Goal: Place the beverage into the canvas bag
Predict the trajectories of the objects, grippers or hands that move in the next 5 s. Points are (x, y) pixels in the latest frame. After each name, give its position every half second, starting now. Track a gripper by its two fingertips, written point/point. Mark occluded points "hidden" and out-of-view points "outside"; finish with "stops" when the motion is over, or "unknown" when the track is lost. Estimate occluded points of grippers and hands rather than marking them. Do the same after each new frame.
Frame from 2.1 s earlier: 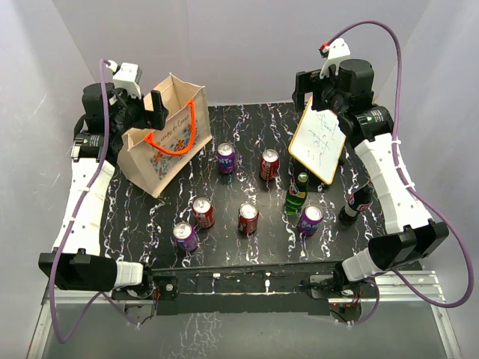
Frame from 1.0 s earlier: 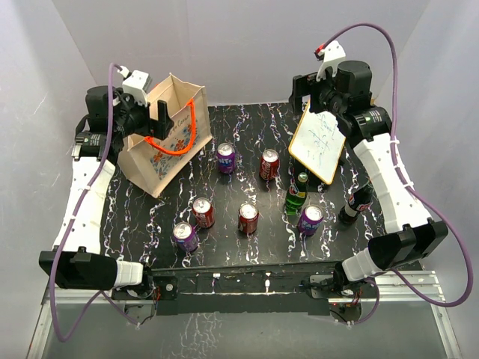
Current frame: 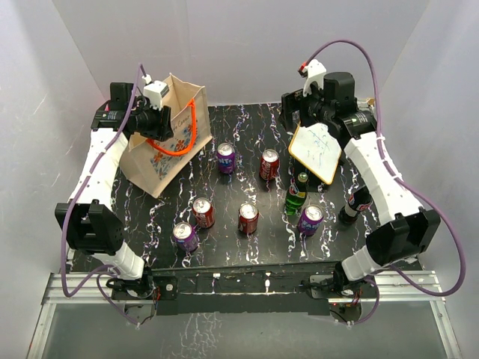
canvas bag with orange handles: (165, 136) (166, 145) (165, 152) (165, 152) (165, 152) (165, 152) (165, 152) (166, 152) (172, 152) (185, 153) (192, 155)
purple soda can: (226, 159) (226, 159) (226, 159) (226, 159) (226, 159) (226, 159) (226, 159) (229, 156) (243, 139) (253, 121) (247, 107)
robot's left gripper: (163, 131)/(173, 134) (167, 141)/(169, 142) (168, 150)/(169, 150) (168, 150)/(169, 150) (168, 150)/(169, 150) (168, 150)/(169, 150) (168, 150)/(169, 150) (172, 152)/(173, 152) (182, 147)/(183, 148) (200, 152)/(201, 153) (204, 157)/(205, 159)
robot's right gripper: (278, 119)/(304, 108) (243, 139)/(265, 126) (217, 164)/(235, 150) (216, 158)/(235, 144) (214, 159)/(233, 145) (215, 158)/(232, 145) (216, 160)/(232, 148) (219, 158)/(231, 148) (235, 136)/(250, 126) (250, 120)/(266, 111) (244, 101)/(261, 91)

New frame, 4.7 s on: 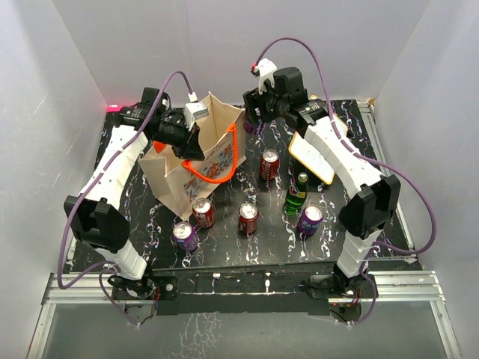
canvas bag with orange handles: (192, 155) (192, 155) (192, 155) (192, 155) (196, 157) (200, 160) stops
purple soda can: (253, 120) (242, 96) (231, 103) (220, 110) (220, 126) (226, 129) (222, 130) (218, 138) (221, 149) (223, 154) hidden
robot's left gripper: (204, 157)/(205, 158) (203, 150)/(208, 157) (178, 116)/(195, 126) (168, 126)/(186, 131) (174, 130)/(184, 132) (193, 133)/(194, 134) (195, 133)/(196, 133) (198, 135)/(199, 135) stops
robot's right gripper: (247, 116)/(263, 107) (237, 91)/(254, 80) (212, 97)/(228, 86) (210, 103)/(224, 92) (213, 122)/(227, 113) (220, 125)/(235, 115) (214, 124)/(228, 114) (209, 134)/(222, 124) (214, 148)/(226, 137) (219, 155)/(231, 143) (218, 150)/(229, 137)

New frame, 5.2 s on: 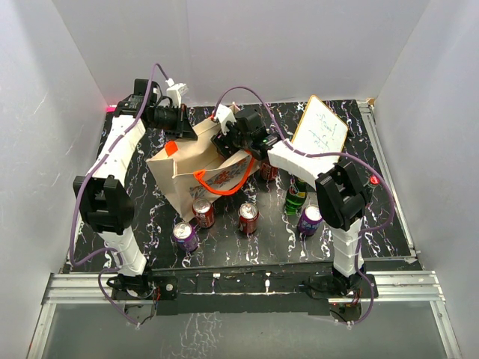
robot's right gripper: (219, 149)/(230, 136) (221, 152)/(232, 139) (222, 158)/(233, 145) (220, 158)/(230, 146) (217, 155)/(227, 143) (214, 154)/(227, 139) (213, 153)/(227, 137) (212, 151)/(226, 135) (210, 140)/(224, 124) (208, 120)/(225, 102) (249, 109)/(273, 93)

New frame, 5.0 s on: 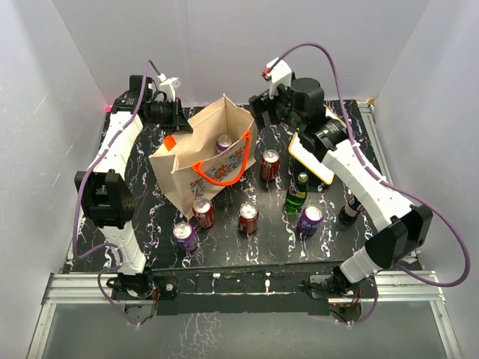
red cola can: (269, 165) (269, 165) (269, 165) (269, 165) (269, 165) (269, 165) (269, 165) (268, 165) (271, 149) (267, 124) (232, 116)
robot's left gripper: (193, 131)/(194, 131) (187, 129)/(199, 130) (183, 125)/(197, 128) (181, 127)/(196, 131) (180, 127)/(195, 131) (179, 127)/(195, 131) (179, 128)/(195, 131) (179, 127)/(194, 131) (176, 119)/(192, 126) (198, 128)/(211, 142) (205, 159)/(213, 169)
robot's right gripper: (252, 111)/(275, 96) (265, 141)/(286, 129) (262, 153)/(282, 140) (261, 162)/(277, 147) (261, 167)/(275, 152) (262, 166)/(274, 153) (262, 166)/(274, 153) (261, 166)/(273, 154) (266, 150)/(279, 138) (267, 111)/(284, 97) (227, 104)/(241, 90)

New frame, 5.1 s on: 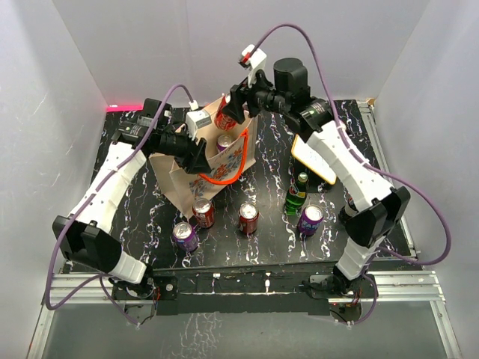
red cola can: (227, 115) (228, 136) (234, 148) (229, 147) (222, 147) (223, 150) (225, 153) (227, 154) (228, 153) stops
robot's left gripper: (205, 162)/(212, 171) (207, 169)/(209, 173) (208, 178)/(211, 182) (209, 179)/(211, 181) (210, 179)/(211, 180) (210, 179)/(211, 181) (208, 179)/(209, 180) (208, 177)/(208, 179) (208, 176)/(209, 177) stops
robot's right gripper: (223, 108)/(237, 94) (222, 129)/(235, 118) (231, 145)/(243, 132) (221, 139)/(233, 127) (215, 144)/(225, 130) (212, 146)/(222, 131) (215, 154)/(222, 139) (221, 155)/(229, 141) (224, 155)/(231, 140) (227, 154)/(234, 139) (229, 153)/(236, 139)

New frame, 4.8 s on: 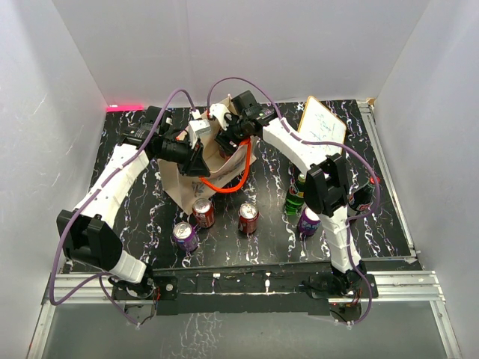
red cola can: (228, 150) (229, 150) (229, 150) (229, 150) (229, 150) (229, 150) (226, 153) (218, 161) stops
robot's left gripper: (209, 173)/(210, 175) (209, 173)/(210, 174) (209, 172)/(210, 174) (209, 172)/(210, 173) (209, 171)/(210, 172) (210, 170)/(210, 171) (210, 169)/(211, 170) (210, 169)/(211, 170) (211, 168)/(212, 169) (209, 136)/(220, 150) (207, 125)/(222, 132)
robot's right gripper: (228, 153)/(236, 139) (230, 153)/(238, 139) (231, 153)/(239, 139) (231, 153)/(239, 138) (230, 154)/(239, 135) (228, 152)/(237, 132) (226, 150)/(237, 130) (221, 149)/(233, 129) (219, 144)/(232, 125) (212, 116)/(225, 96) (243, 98)/(263, 83)

